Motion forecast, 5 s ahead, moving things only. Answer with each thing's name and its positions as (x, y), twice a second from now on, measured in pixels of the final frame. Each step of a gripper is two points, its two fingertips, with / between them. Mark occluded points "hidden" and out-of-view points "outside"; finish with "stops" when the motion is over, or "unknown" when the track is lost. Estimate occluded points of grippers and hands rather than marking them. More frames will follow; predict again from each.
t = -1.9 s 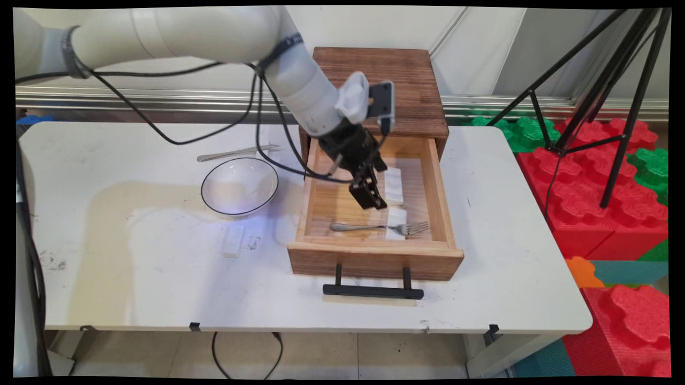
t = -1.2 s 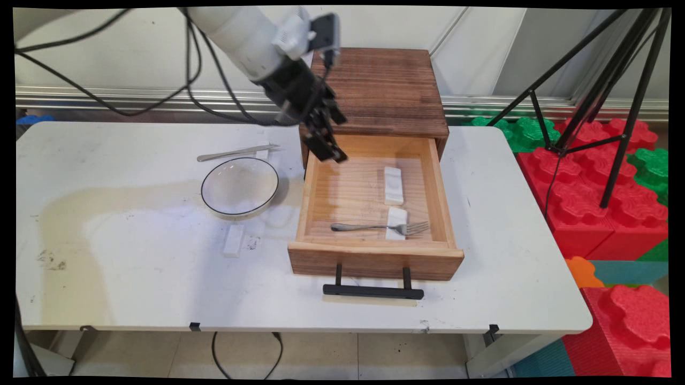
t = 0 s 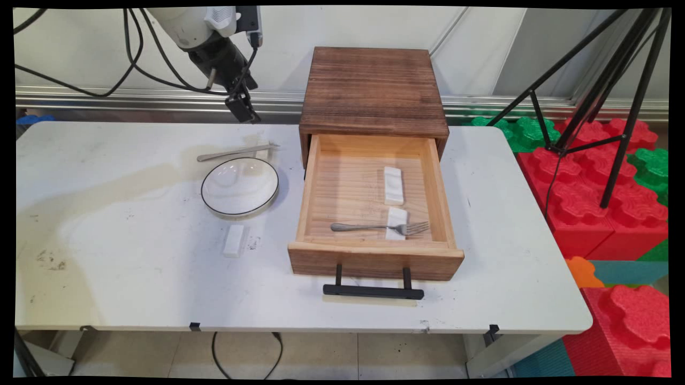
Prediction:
silver table knife: (238, 152) (238, 152) (238, 152) (238, 152) (238, 152) (239, 150) (239, 148) (239, 143) (237, 130) (235, 111) (247, 86)
black robot gripper: (253, 122)/(254, 88) (241, 122)/(243, 91) (234, 133)/(236, 103) (230, 144)/(233, 115) (233, 151)/(235, 125) (238, 151)/(239, 133) (243, 151)/(243, 140) (246, 146)/(246, 140) (245, 133)/(245, 126) (241, 115)/(241, 107) (250, 91)/(250, 83)

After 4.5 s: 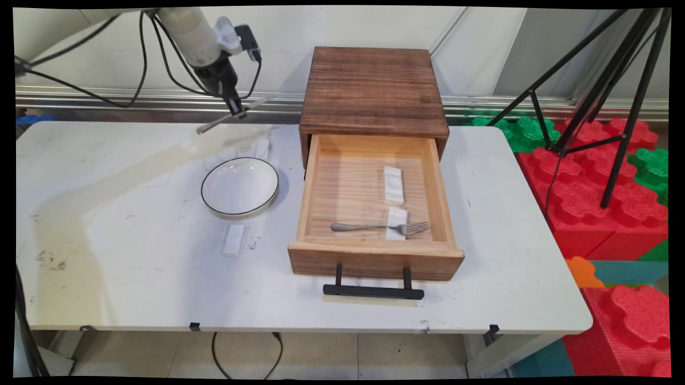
silver table knife: (234, 113) (245, 87) (273, 76) (313, 87) (347, 112) (373, 134) (379, 148) (380, 160) (379, 169) (377, 176) (375, 184)
black robot gripper: (241, 117)/(241, 109) (249, 92)/(249, 84) (277, 82)/(277, 74) (316, 95)/(316, 85) (349, 121)/(349, 110) (374, 141)/(375, 131) (381, 156)/(382, 145) (382, 167)/(383, 157) (381, 175)/(382, 165) (380, 181)/(381, 172) (379, 187)/(379, 179)

